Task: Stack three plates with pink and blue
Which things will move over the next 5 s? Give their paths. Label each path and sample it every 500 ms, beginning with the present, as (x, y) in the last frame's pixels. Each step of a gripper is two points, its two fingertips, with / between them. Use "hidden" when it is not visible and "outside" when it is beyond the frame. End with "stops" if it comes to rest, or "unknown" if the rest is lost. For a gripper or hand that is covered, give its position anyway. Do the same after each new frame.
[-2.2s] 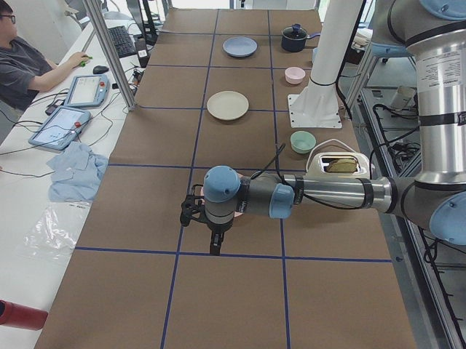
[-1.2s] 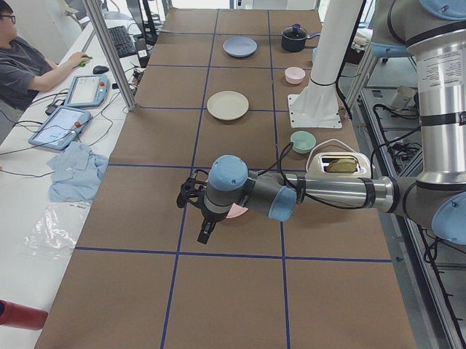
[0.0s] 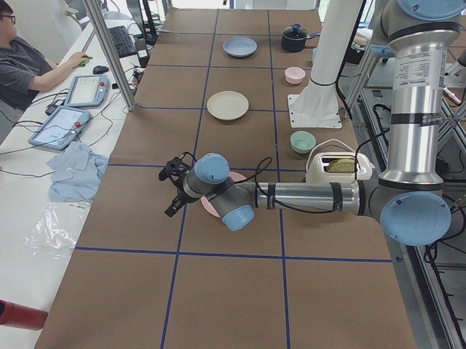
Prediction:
pink plate: (226, 193) (226, 193) (226, 193) (225, 187) (224, 174) (223, 154) (222, 120) (222, 99) (225, 101) (228, 103) (228, 103)
robot's left gripper: (170, 211)/(186, 193) (194, 222)/(204, 203) (208, 220)/(217, 204) (213, 215)/(215, 211) (217, 201)/(218, 200) (204, 172)/(205, 171) (201, 129)/(201, 129) (218, 111)/(218, 110) (223, 112)/(223, 112) (222, 116)/(223, 113) (216, 118)/(221, 104)

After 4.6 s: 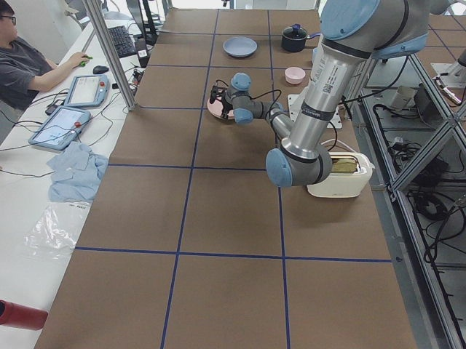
blue plate: (240, 47) (240, 47) (240, 47) (240, 47) (240, 47) (235, 48) (227, 51) (220, 54) (217, 69) (219, 88) (225, 97)
robot's left gripper: (222, 117)/(223, 112) (214, 118)/(220, 104) (195, 137)/(208, 125) (186, 151)/(202, 140) stops
robot's right gripper: (224, 11)/(222, 6) (226, 14)/(225, 9) (233, 25)/(232, 20) (238, 36)/(238, 32) (241, 43)/(240, 39) (241, 43)/(241, 42) (234, 44)/(234, 44) (221, 45)/(221, 45) (217, 64)/(217, 64) (225, 84)/(225, 84) (229, 89)/(230, 89)

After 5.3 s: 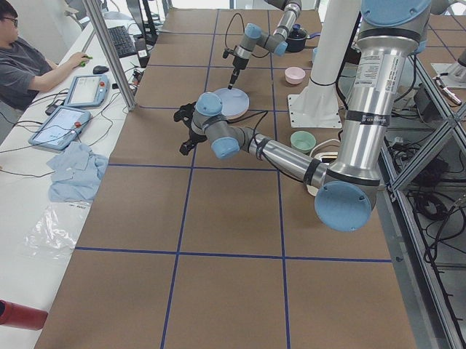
robot's left gripper: (186, 153)/(201, 141) (186, 154)/(201, 142) (183, 160)/(198, 148) (168, 188)/(188, 177) (167, 227)/(186, 211) (184, 252)/(197, 229) (201, 259)/(209, 233) (201, 256)/(209, 230) stops
robot's right gripper: (230, 91)/(231, 89) (222, 83)/(225, 77) (209, 55)/(210, 49) (214, 24)/(212, 18) (230, 16)/(228, 10) (230, 12)/(228, 6) (232, 9)/(231, 3) stops

